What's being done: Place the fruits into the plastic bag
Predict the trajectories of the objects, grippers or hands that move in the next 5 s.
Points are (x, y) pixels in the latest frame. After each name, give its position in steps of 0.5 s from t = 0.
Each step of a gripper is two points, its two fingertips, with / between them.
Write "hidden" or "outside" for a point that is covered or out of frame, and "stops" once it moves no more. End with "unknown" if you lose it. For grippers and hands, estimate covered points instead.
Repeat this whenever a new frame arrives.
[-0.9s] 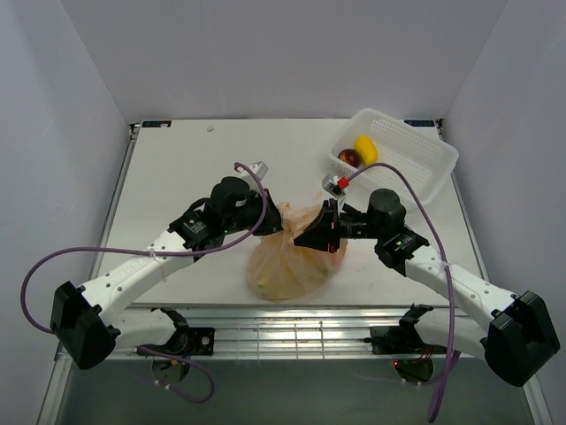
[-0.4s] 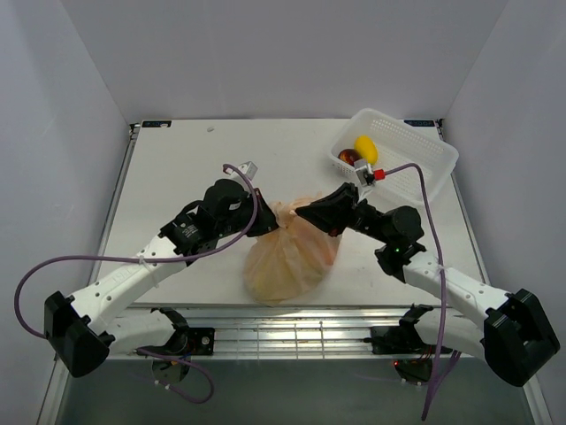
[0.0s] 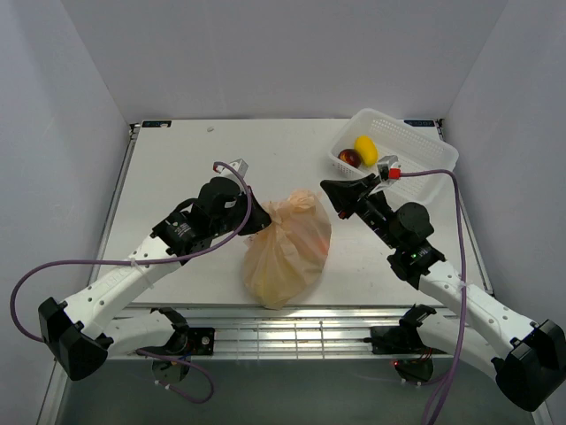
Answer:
orange plastic bag with fruit: (287, 248) (286, 246) (286, 245) (286, 245) (286, 245) (286, 246) (286, 247) (289, 244) (278, 241) (273, 240) (273, 240)
robot's left gripper: (272, 219)/(272, 219) (275, 208)/(275, 208) (278, 212)/(278, 212) (280, 214)/(280, 214) (280, 214)/(280, 214) (268, 210)/(268, 210) (253, 217)/(253, 217) (253, 221)/(253, 221) (233, 213)/(233, 213) (221, 212)/(229, 210) (184, 188)/(212, 173)
robot's right gripper: (321, 181)/(322, 181) (322, 206)/(332, 197) (310, 238)/(323, 214) (302, 228)/(317, 202) (300, 213)/(303, 207) (314, 209)/(314, 209) (322, 224)/(323, 223) (339, 226)/(340, 226) (359, 223)/(359, 223) (365, 221)/(368, 221) (360, 192)/(391, 188)

